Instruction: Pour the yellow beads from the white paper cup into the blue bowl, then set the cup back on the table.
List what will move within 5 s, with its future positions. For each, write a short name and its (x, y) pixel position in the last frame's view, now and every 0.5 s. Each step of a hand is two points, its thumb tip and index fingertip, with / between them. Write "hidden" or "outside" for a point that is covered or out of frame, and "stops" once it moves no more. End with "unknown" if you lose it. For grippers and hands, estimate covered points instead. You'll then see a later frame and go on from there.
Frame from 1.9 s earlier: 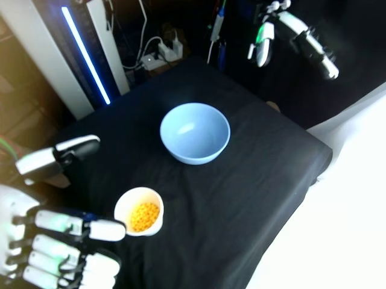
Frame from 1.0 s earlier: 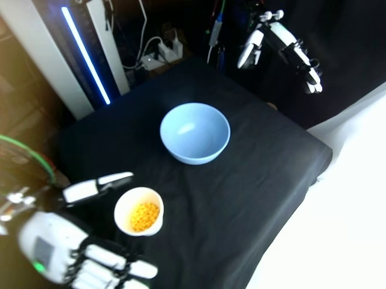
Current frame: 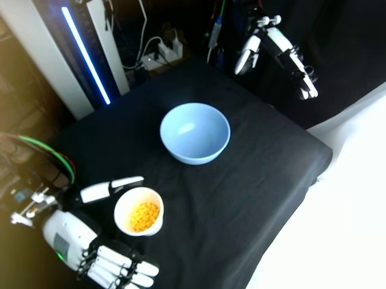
white paper cup: (139, 212) (140, 213) (140, 215) (140, 211) (138, 201) (146, 187) (161, 172) (176, 156) (183, 152) (189, 146) (191, 144)
yellow beads: (144, 217) (145, 219) (145, 220) (144, 217) (142, 207) hidden hidden hidden hidden hidden hidden
left robot hand: (142, 180)/(157, 270) (143, 184)/(159, 260) (143, 188)/(161, 250) (142, 187)/(162, 238) (138, 177)/(162, 224) (142, 165)/(170, 208) (152, 151)/(185, 190) (162, 138)/(200, 172) (169, 132)/(208, 165) (175, 124)/(214, 146) (179, 123)/(218, 136)
right robot hand: (236, 73)/(315, 96) (236, 74)/(314, 97) (236, 74)/(313, 98) (236, 75)/(312, 99) (236, 75)/(312, 99) (235, 75)/(312, 99) (234, 76)/(311, 100) stops

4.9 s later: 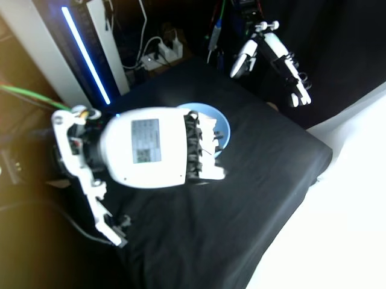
white paper cup: (191, 143) (189, 147) (187, 147) (184, 151) (183, 151) (184, 146) (185, 143) (185, 144) (184, 144) (184, 145) (181, 146)
left robot hand: (180, 122)/(219, 135) (176, 127)/(215, 139) (174, 127)/(217, 135) (171, 134)/(210, 135) (171, 137)/(210, 135) (170, 136)/(211, 129) (170, 137)/(211, 125) (169, 141)/(211, 126) (169, 146)/(211, 127) (169, 149)/(210, 129) (165, 145)/(208, 128)
right robot hand: (232, 76)/(309, 102) (231, 77)/(308, 104) (231, 78)/(307, 105) (231, 79)/(306, 105) (231, 79)/(305, 105) (231, 78)/(302, 107) stops

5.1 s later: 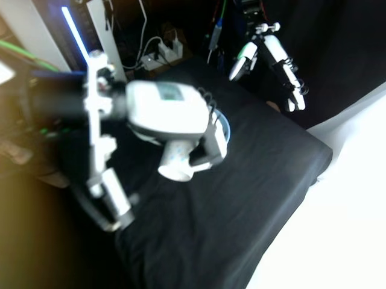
white paper cup: (180, 146) (172, 154) (156, 170) (144, 187) (142, 207) (150, 221) (146, 229) (148, 225) (154, 217) (155, 219) (155, 220)
left robot hand: (163, 144)/(207, 128) (152, 137)/(206, 141) (144, 146)/(187, 178) (141, 158)/(172, 208) (145, 177)/(167, 228) (149, 195)/(168, 241) (149, 204)/(166, 250) (150, 201)/(167, 243) (148, 195)/(180, 246) (132, 178)/(150, 242) (115, 161)/(120, 239)
right robot hand: (231, 79)/(303, 109) (231, 81)/(302, 110) (231, 80)/(303, 108) (231, 80)/(304, 108) (229, 83)/(301, 110) (226, 86)/(297, 113) (224, 87)/(294, 115) (224, 85)/(295, 114) (225, 86)/(296, 114) (230, 68)/(309, 87) (235, 51)/(322, 60)

